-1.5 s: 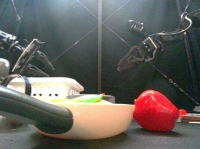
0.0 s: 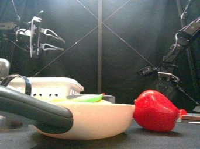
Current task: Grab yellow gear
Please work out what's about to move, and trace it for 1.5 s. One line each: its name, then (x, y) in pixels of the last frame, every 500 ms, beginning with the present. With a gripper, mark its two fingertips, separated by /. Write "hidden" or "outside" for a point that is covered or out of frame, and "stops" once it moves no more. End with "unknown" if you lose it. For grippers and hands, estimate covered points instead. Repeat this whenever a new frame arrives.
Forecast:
robot's right gripper: (161, 101)/(165, 102) (162, 105)/(166, 105) (165, 110)/(169, 110) (166, 110)/(169, 110)

